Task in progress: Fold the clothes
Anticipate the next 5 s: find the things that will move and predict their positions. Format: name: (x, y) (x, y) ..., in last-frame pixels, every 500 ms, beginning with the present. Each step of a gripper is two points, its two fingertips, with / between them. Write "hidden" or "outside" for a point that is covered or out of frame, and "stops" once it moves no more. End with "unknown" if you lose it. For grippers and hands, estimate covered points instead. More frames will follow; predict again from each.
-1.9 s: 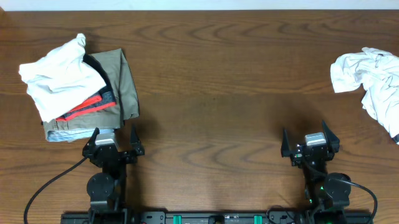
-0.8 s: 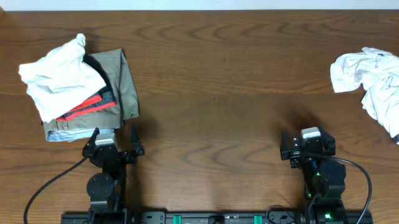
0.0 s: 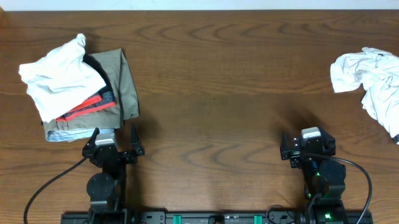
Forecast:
white t-shirt with black lettering: (378, 84) (378, 84) (378, 84) (378, 84) (378, 84) (378, 84) (378, 84) (368, 81) (330, 72) stops
robot's left gripper: (100, 128)/(133, 124) (101, 127)/(133, 123) (98, 112)/(132, 108) (110, 106)/(143, 103) stops
robot's right gripper: (284, 132)/(317, 126) (284, 127)/(316, 125) (299, 102)/(336, 104) (311, 88)/(346, 95) outside outside outside outside (263, 86)/(265, 85) (267, 83)/(277, 79) (252, 97)/(266, 92)

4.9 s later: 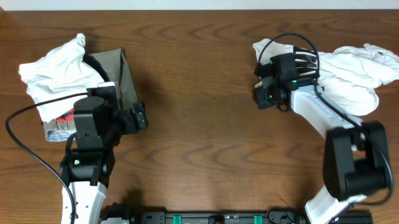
white t-shirt with black lettering: (332, 74) (332, 74) (318, 76) (286, 81) (253, 90) (234, 94) (270, 84) (313, 90) (358, 104) (369, 59) (257, 68)
robot's left gripper: (112, 106)/(144, 102) (113, 104)/(145, 101) (113, 103)/(144, 99) (123, 97)/(153, 96) (146, 99)/(173, 103) (151, 96)/(175, 101) stops
robot's right gripper: (254, 98)/(267, 93) (253, 87)/(267, 83) (263, 83)/(263, 83) (230, 64)/(230, 64) (220, 77)/(220, 77) (238, 13)/(238, 13) outside outside outside outside (213, 20)/(227, 8)

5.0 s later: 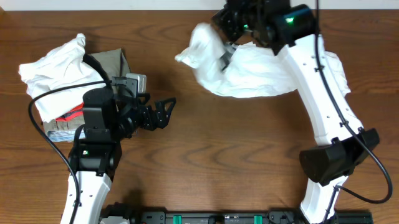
white t-shirt with black lettering: (257, 68) (252, 71) (252, 71) (252, 71) (252, 71) (249, 75) (233, 85) (233, 85) (233, 86) stops
robot's left gripper: (151, 93)/(175, 99) (157, 96)/(180, 100) (196, 96)/(214, 98) (200, 96)/(216, 88) (209, 80)/(210, 79) (195, 88)/(195, 88) (182, 92)/(183, 91) stops
robot's right gripper: (213, 20)/(227, 8) (263, 20)/(288, 10) (291, 31)/(317, 27) (291, 32)/(316, 28) (294, 33)/(307, 31) (301, 59)/(318, 59) (287, 98)/(304, 96) (293, 99)/(314, 93) (296, 102)/(310, 98) (298, 112)/(316, 105) (305, 114)/(305, 114)

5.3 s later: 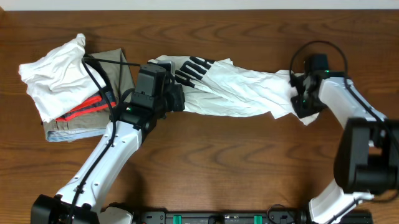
white t-shirt with black lettering: (233, 89) (242, 90) (254, 99) (254, 99) (253, 99) (250, 99) (247, 99) (251, 99) (254, 99) stops
robot's left gripper: (181, 91)/(182, 91) (175, 85)/(175, 85) (167, 84)/(168, 84) (166, 88)/(167, 88) (166, 89)/(167, 89) (164, 89)/(167, 89) (165, 116)/(172, 116) (169, 127)/(178, 125) (174, 126)/(185, 123) (181, 90)/(190, 88) (177, 87)/(187, 85)
robot's right gripper: (306, 109)/(306, 109) (322, 72)/(322, 72) (313, 90)/(327, 90) (305, 126)/(319, 128) (304, 137)/(320, 141) (308, 137)/(308, 137) (323, 123)/(323, 123) (339, 121)/(339, 121) (346, 123)/(346, 123) (343, 123)/(343, 123) (343, 123)/(343, 123)

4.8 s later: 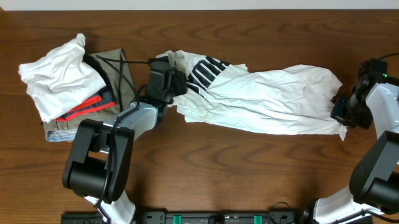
white t-shirt with black lettering: (254, 97) (254, 97) (254, 97) (254, 97) (256, 96) (247, 90) (254, 91) (254, 94) (265, 84) (288, 64) (305, 49)
robot's left gripper: (174, 78)/(184, 76) (183, 103)/(193, 101) (189, 118)/(202, 116) (195, 109)/(201, 109) (199, 102)/(199, 102) (154, 77)/(154, 77) (141, 78)/(142, 78) (156, 61)/(156, 61) outside (150, 6)/(151, 6) (177, 42)/(190, 41)
robot's right gripper: (343, 123)/(343, 123) (343, 122)/(343, 122) (342, 122)/(342, 122) (341, 122)/(341, 122) (332, 118)/(332, 118) (352, 85)/(352, 85) outside (383, 62)/(383, 62) (363, 21)/(363, 21) (397, 15)/(397, 15) (373, 49)/(373, 49)

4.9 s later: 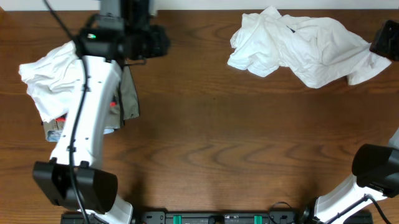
white t-shirt with black lettering: (305, 49) (305, 49) (305, 49) (306, 49) (306, 49) (306, 49) (307, 49) (307, 49) (302, 50) (293, 52) (276, 70)
robot's left gripper: (170, 41)/(174, 41) (205, 45)/(222, 46) (220, 44)/(232, 46) (230, 52)/(241, 54) (247, 62)/(256, 64) (243, 67)/(256, 66) (245, 65)/(255, 63) (251, 61)/(252, 61) (234, 65)/(235, 65) (200, 5)/(200, 5) (132, 0)/(133, 0)
robot's right gripper: (375, 46)/(375, 46) (363, 53)/(363, 53) (358, 54)/(358, 54) (358, 56)/(358, 56) (358, 56)/(358, 56) (357, 56)/(357, 56) (354, 56)/(354, 56) (352, 55)/(352, 55) (353, 55)/(353, 55) (357, 50)/(357, 50) outside

